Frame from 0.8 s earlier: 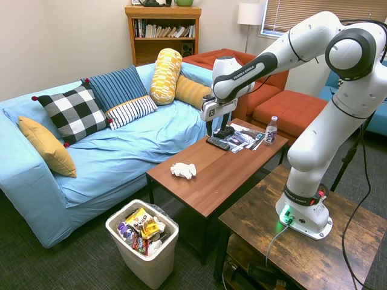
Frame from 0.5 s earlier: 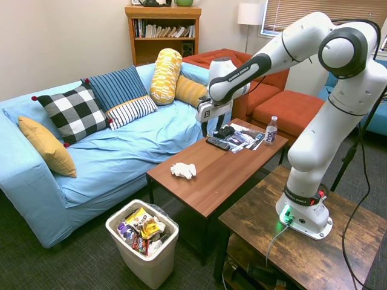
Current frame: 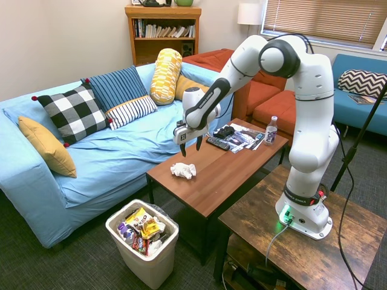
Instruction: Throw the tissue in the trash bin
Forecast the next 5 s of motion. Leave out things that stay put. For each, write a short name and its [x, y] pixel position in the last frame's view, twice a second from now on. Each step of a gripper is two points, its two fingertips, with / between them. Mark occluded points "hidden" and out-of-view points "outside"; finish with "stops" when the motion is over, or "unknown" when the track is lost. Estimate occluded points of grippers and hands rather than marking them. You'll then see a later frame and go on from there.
crumpled white tissue: [183, 170] [183, 170] [183, 170] [185, 171] [186, 172] [180, 172] [168, 184] [157, 211] [153, 220] [152, 223] [152, 225]
robot gripper: [184, 156]/[198, 150] [178, 168]/[191, 163] [177, 174]/[189, 169] [179, 174]/[188, 170] [182, 174]/[186, 172] [177, 175]/[179, 172] [165, 187]/[167, 185] [154, 215]/[155, 211] [149, 226]/[153, 217] [145, 225]/[151, 212] [141, 223]/[149, 209]

